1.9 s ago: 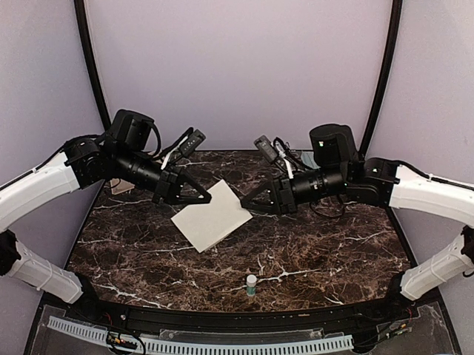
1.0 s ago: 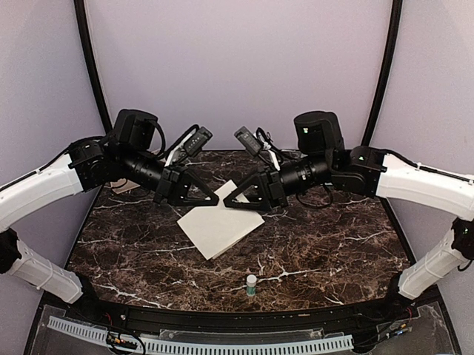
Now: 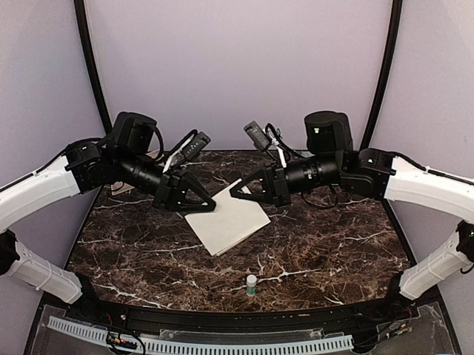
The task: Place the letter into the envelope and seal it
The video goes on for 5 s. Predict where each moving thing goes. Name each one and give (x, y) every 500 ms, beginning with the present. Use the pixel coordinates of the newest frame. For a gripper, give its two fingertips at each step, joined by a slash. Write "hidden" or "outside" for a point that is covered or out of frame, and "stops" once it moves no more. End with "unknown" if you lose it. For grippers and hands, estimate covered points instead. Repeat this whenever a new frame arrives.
white folded letter: (227, 217) (235, 212) (241, 209) (243, 208) (252, 194) (251, 173) (250, 165) (249, 156) (248, 166) (247, 196) (246, 225)
robot's left gripper: (215, 204)/(214, 207) (211, 206)/(210, 209) (208, 209)/(208, 209) (203, 209)/(203, 209) (197, 189)/(199, 199) (198, 176)/(198, 180) (225, 175)/(224, 179) (236, 163)/(234, 166) (233, 157)/(233, 157) (229, 188)/(229, 188) (233, 227)/(233, 227)
robot's right gripper: (232, 192)/(232, 192) (239, 188)/(239, 187) (245, 184)/(245, 184) (249, 182)/(249, 182) (262, 173)/(262, 172) (269, 151)/(269, 151) (273, 133)/(273, 133) (273, 131)/(273, 131) (273, 135)/(273, 135) (273, 152)/(289, 154) (267, 183)/(276, 177)

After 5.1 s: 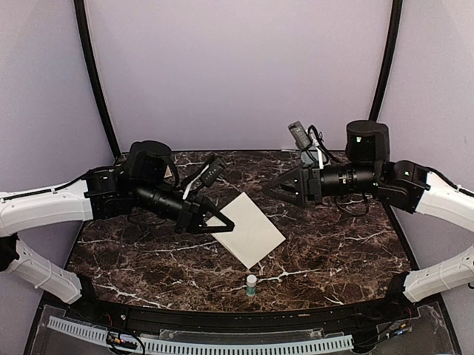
white folded letter: (246, 230) (247, 231) (252, 188) (239, 178) (228, 170) (204, 163) (179, 156) (180, 161) (180, 163) stops
light blue envelope: (319, 168) (319, 168) (319, 168) (319, 168) (319, 168) (319, 168) (319, 168) (319, 168) (319, 168) (319, 168) (284, 187)
robot's left gripper: (233, 228)/(233, 228) (233, 226)/(233, 227) (219, 187)/(222, 197) (224, 182)/(220, 186) (221, 184)/(221, 184) (189, 160)/(189, 160) (170, 162)/(170, 162) (170, 166)/(170, 166) (172, 170)/(172, 170) stops
robot's right gripper: (264, 190)/(272, 183) (252, 218)/(252, 217) (264, 177)/(264, 177) (249, 166)/(250, 166) (252, 165)/(255, 165) (281, 136)/(306, 144) (299, 160)/(319, 161) (299, 166)/(313, 164) (302, 169)/(310, 167) (307, 168)/(307, 168) (278, 171)/(278, 171)

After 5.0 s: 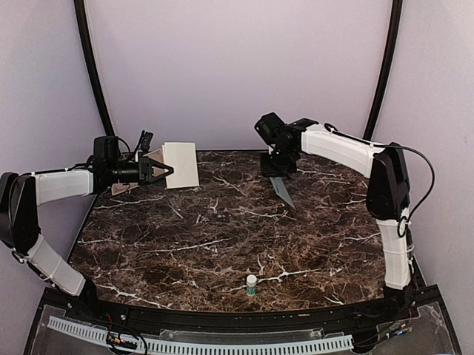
white folded letter: (181, 166) (179, 159) (188, 166) (207, 182) (225, 198) (229, 209) (233, 218) (233, 223) (234, 227) (237, 229) (240, 230)
light blue envelope: (281, 189) (260, 216) (260, 225) (258, 227) (256, 228) stops
robot's left gripper: (172, 171)/(172, 171) (170, 165)/(170, 165) (168, 162)/(168, 162) (177, 169)/(177, 169) (215, 202)/(215, 202) (227, 213)/(227, 213) (226, 222)/(226, 222) (224, 228)/(224, 228) (225, 231)/(225, 231) (227, 232)/(227, 232) (230, 233)/(230, 233)
robot's right gripper: (274, 174)/(275, 174) (245, 208)/(246, 208) (231, 224)/(245, 225) (237, 194)/(258, 200) (272, 212)/(290, 217) (282, 215)/(298, 219) (278, 220)/(294, 224) (276, 226)/(290, 229) (272, 227)/(285, 231) (270, 228)/(280, 231) (268, 228)/(277, 231)

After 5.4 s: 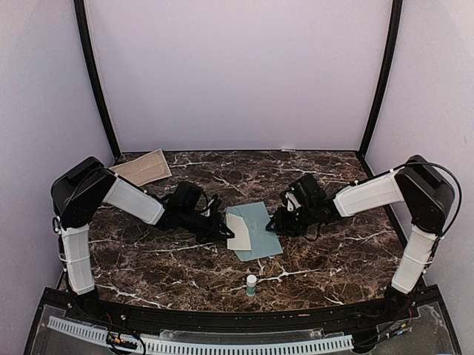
white folded letter: (241, 231) (246, 233) (252, 232) (252, 230) (246, 228) (245, 228) (247, 229) stops
light blue envelope: (254, 231) (254, 232) (252, 231) (249, 229) (242, 227) (243, 228) (245, 229) stops
robot's left gripper: (233, 236)/(233, 236) (239, 240)/(239, 240) (244, 239)/(244, 239) (243, 235)/(249, 232) (231, 231)/(246, 227) (227, 224)/(248, 224) (229, 220)/(246, 221) (230, 225)/(246, 226) (229, 228)/(243, 229) (232, 229)/(245, 229) (235, 229)/(247, 229)

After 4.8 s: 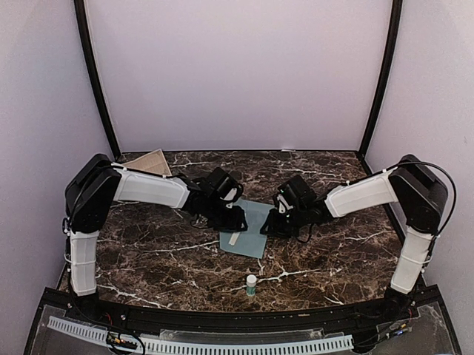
tan lined letter sheet: (139, 172) (139, 172) (139, 172) (139, 172) (139, 172) (139, 172) (139, 172) (139, 172) (140, 172) (146, 178) (161, 196)
robot's left gripper: (234, 229)/(246, 229) (237, 230)/(248, 230) (238, 231)/(249, 230) (237, 231)/(251, 231) (228, 202)/(248, 203) (160, 159)/(185, 155) (146, 167)/(168, 171) (150, 172)/(169, 174) (151, 179)/(169, 176) (157, 186)/(174, 180) (171, 206)/(188, 199)
robot's right gripper: (261, 232)/(268, 234) (261, 232)/(268, 234) (261, 232)/(268, 234) (261, 231)/(269, 233) (265, 231)/(273, 233) (269, 201)/(287, 206) (279, 197)/(300, 203) stops

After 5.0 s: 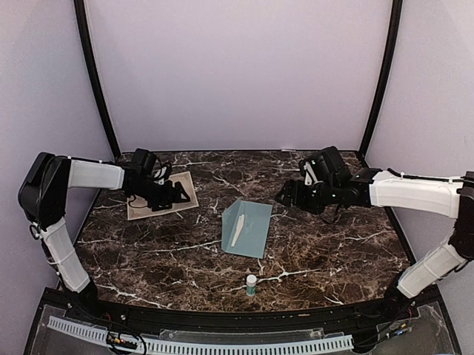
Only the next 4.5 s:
tan lined letter sheet: (161, 196) (161, 196) (161, 196) (162, 196) (164, 195) (165, 194) (163, 192) (155, 187) (150, 226) (150, 226)
robot's left gripper: (171, 206)/(188, 199) (129, 182)/(142, 169) (122, 202)/(132, 189) (124, 204)/(134, 194) (131, 202)/(135, 197) (137, 200)/(137, 200) (135, 178)/(135, 178) (141, 159)/(141, 159) (172, 145)/(173, 145) (153, 192)/(169, 194)
robot's right gripper: (277, 197)/(297, 204) (279, 194)/(298, 200) (280, 191)/(300, 197) (282, 190)/(301, 196) (279, 192)/(298, 197) (276, 194)/(295, 199) (278, 190)/(297, 196) (268, 180)/(285, 185) (254, 180)/(269, 183) (259, 185)/(275, 187)

